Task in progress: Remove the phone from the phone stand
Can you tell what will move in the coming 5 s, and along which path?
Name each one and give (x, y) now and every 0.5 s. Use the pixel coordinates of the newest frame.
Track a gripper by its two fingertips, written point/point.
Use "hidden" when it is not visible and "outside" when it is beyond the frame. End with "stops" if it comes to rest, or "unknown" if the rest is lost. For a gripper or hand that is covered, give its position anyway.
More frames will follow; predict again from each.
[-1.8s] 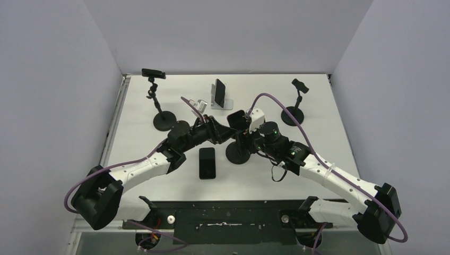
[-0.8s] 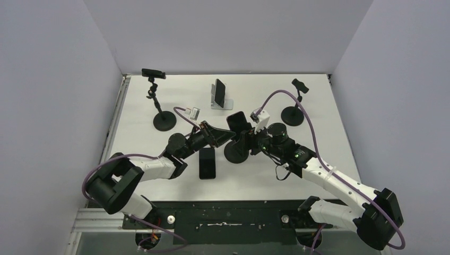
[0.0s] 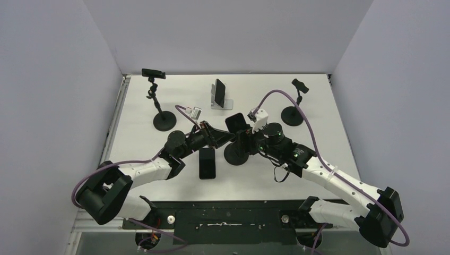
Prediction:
black phone: (207, 163) (207, 163) (207, 163) (207, 163) (207, 163) (207, 163) (207, 163) (206, 163) (201, 164) (196, 165) (193, 166)
black phone with pink edge: (238, 127) (238, 126) (238, 126) (238, 126) (238, 128) (238, 130) (235, 132) (230, 132) (233, 128) (236, 124) (240, 128)
black round-base phone stand: (237, 146) (236, 146) (236, 146) (236, 146) (236, 146) (236, 146) (236, 146) (233, 146) (226, 144) (219, 143) (214, 142)
robot's left gripper: (233, 133)/(235, 134) (233, 132)/(235, 133) (233, 132)/(235, 133) (233, 132)/(234, 133) (231, 133)/(232, 134) (230, 133)/(231, 133) (233, 132)/(234, 133) (227, 129)/(233, 132) (197, 121)/(209, 123) (208, 124)/(211, 125) (214, 122)/(216, 123)
robot's right gripper: (231, 146)/(245, 138) (230, 147)/(247, 138) (231, 144)/(249, 136) (232, 143)/(246, 137) (233, 145)/(245, 138) (232, 147)/(244, 140) (228, 153)/(238, 145) (226, 153)/(235, 143) (228, 142)/(240, 133) (229, 141)/(241, 132) (234, 147)/(247, 138)

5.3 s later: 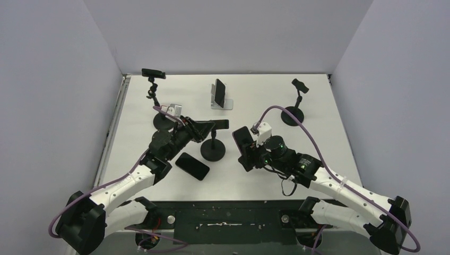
black phone with pink edge: (245, 142) (238, 158) stops
black round-base phone stand: (213, 142) (207, 138) (204, 139) (204, 139) (204, 139) (204, 139) (204, 139) (206, 140) (207, 140) (209, 138) (210, 137)
robot's left gripper: (211, 121)/(213, 122) (205, 119)/(207, 120) (202, 120)/(205, 121) (202, 121)/(205, 121) (202, 121)/(205, 121) (203, 122)/(205, 122) (203, 122)/(206, 122) (204, 123)/(207, 123) (204, 123)/(207, 123) (200, 124)/(211, 125) (181, 126)/(197, 124)
robot's right gripper: (240, 159)/(252, 152) (236, 171)/(249, 165) (235, 169)/(247, 164) (235, 169)/(248, 163) (233, 168)/(248, 162) (230, 166)/(247, 159) (223, 122)/(235, 120) (215, 123)/(225, 121) (216, 124)/(218, 123) (217, 124)/(217, 124) (226, 117)/(227, 117)

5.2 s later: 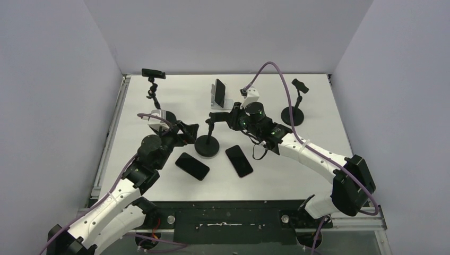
black round-base phone stand: (211, 136) (228, 131) (253, 109) (264, 100) stops
robot's left gripper: (181, 125)/(197, 124) (179, 125)/(195, 125) (178, 126)/(194, 127) (176, 126)/(192, 127) (176, 126)/(192, 127) (177, 126)/(193, 127) (177, 131)/(194, 132) (175, 148)/(192, 142) (178, 164)/(194, 156) (181, 166)/(198, 159) (187, 162)/(205, 156)
robot's right gripper: (226, 117)/(227, 117) (232, 112)/(233, 112) (263, 89)/(264, 89) (273, 81)/(274, 82) (275, 83)/(276, 83) (272, 84)/(281, 86) (262, 89)/(278, 91) (231, 154)/(250, 148) (232, 160)/(251, 156) stops

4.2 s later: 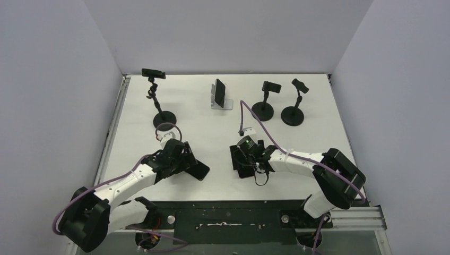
black phone with pink edge: (243, 162) (244, 162) (244, 161) (241, 161) (235, 161) (230, 161) (226, 161) (218, 162) (211, 162) stops
robot's left gripper: (179, 169)/(195, 161) (181, 166)/(199, 158) (190, 160)/(208, 155) (192, 156)/(206, 158) (190, 153)/(206, 156) (186, 134)/(206, 135) (183, 136)/(202, 140) (179, 132)/(198, 135) (179, 132)/(198, 135) (171, 117)/(193, 117) (164, 91)/(185, 84)
robot's right gripper: (234, 164)/(252, 159) (234, 162)/(252, 158) (235, 162)/(251, 158) (232, 159)/(246, 156) (220, 155)/(233, 154) (224, 152)/(239, 152) (230, 163)/(240, 162) (217, 161)/(224, 160) (210, 163)/(216, 162) (216, 141)/(229, 140) (231, 142)/(246, 138)

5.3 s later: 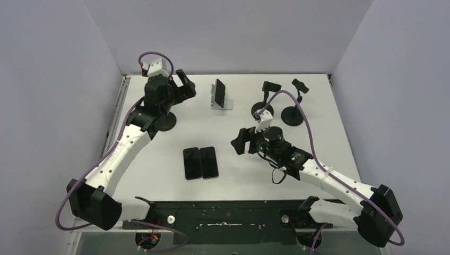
black phone with silver edge: (220, 93) (220, 93) (220, 93) (220, 93) (220, 94) (219, 96) (218, 99) (218, 105) (218, 130) (220, 148) (220, 149)
robot's left gripper: (175, 91)/(194, 84) (206, 104)/(220, 101) (212, 105)/(221, 104) (217, 102)/(220, 102) (219, 102)/(220, 101) (217, 102)/(218, 102) (216, 100)/(216, 100) (213, 100)/(213, 100) (215, 105)/(215, 105) (219, 112)/(219, 112) (201, 129)/(207, 128)
robot's right gripper: (232, 142)/(246, 136) (240, 137)/(256, 132) (246, 138)/(261, 133) (247, 136)/(263, 131) (248, 136)/(263, 131) (249, 135)/(263, 130) (249, 137)/(263, 133) (248, 138)/(261, 134) (242, 137)/(254, 135) (240, 140)/(253, 138) (228, 150)/(244, 142)

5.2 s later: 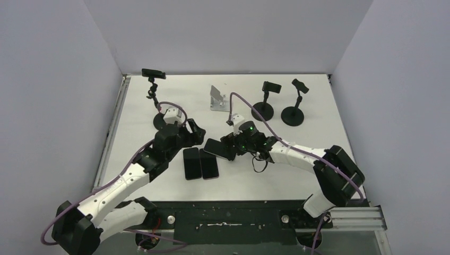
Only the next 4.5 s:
black phone with silver edge: (219, 149) (219, 149) (225, 150) (230, 151) (228, 154) (227, 155) (227, 157) stops
robot's left gripper: (191, 132)/(204, 130) (181, 136)/(197, 136) (180, 136)/(196, 136) (179, 137)/(195, 136) (177, 137)/(193, 136) (177, 137)/(193, 136) (178, 137)/(194, 136) (177, 138)/(193, 136) (160, 111)/(177, 105) (148, 96)/(166, 88)
robot's right gripper: (223, 152)/(238, 142) (219, 157)/(231, 144) (219, 155)/(229, 144) (227, 157)/(239, 150) (220, 158)/(234, 157) (218, 161)/(233, 161) (217, 165)/(236, 165) (224, 157)/(241, 157) (226, 159)/(234, 159) (223, 159)/(235, 159)

